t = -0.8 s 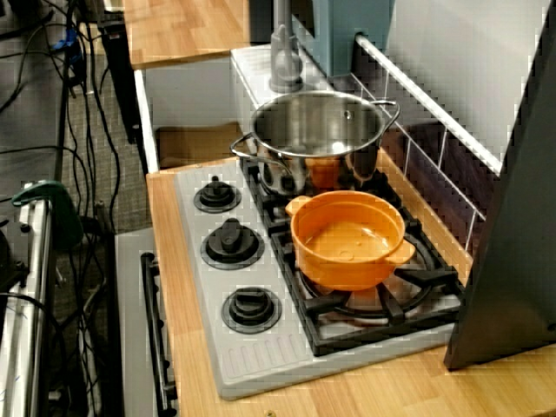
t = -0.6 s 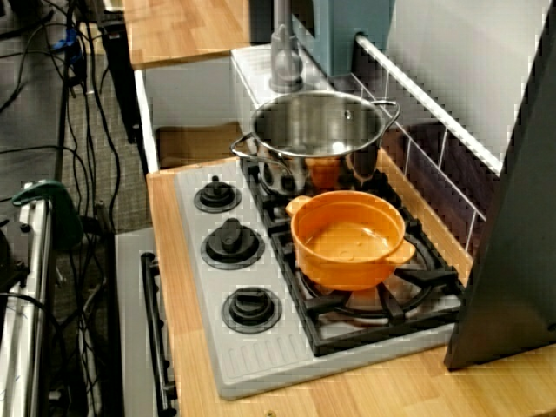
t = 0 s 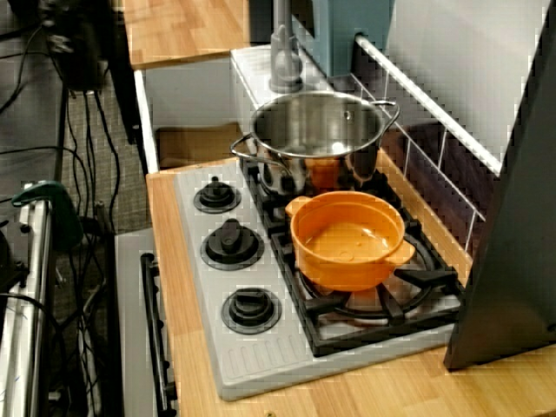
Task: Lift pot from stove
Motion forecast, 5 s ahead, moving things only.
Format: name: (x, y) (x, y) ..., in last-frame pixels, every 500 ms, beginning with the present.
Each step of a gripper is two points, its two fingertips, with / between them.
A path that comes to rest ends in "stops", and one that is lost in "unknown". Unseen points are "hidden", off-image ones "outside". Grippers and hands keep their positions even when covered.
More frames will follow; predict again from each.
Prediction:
orange pot: (349, 241) (349, 241) (349, 241) (349, 241) (349, 241) (353, 243) (357, 244) (355, 241) (334, 214) (313, 187) (299, 121)
black robot gripper: (80, 89)/(106, 59) (175, 123)/(209, 94) (272, 146)/(308, 118) (331, 165)/(364, 136) (357, 188)/(388, 155) (363, 207)/(386, 182) (369, 226)/(384, 209) (370, 235)/(377, 225) (347, 203)/(354, 193) (325, 171)/(330, 161) outside

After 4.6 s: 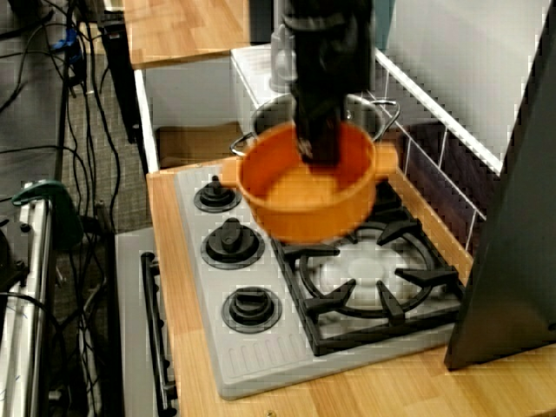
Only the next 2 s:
orange pot: (308, 182) (296, 106) (285, 30) (276, 0) (269, 0)

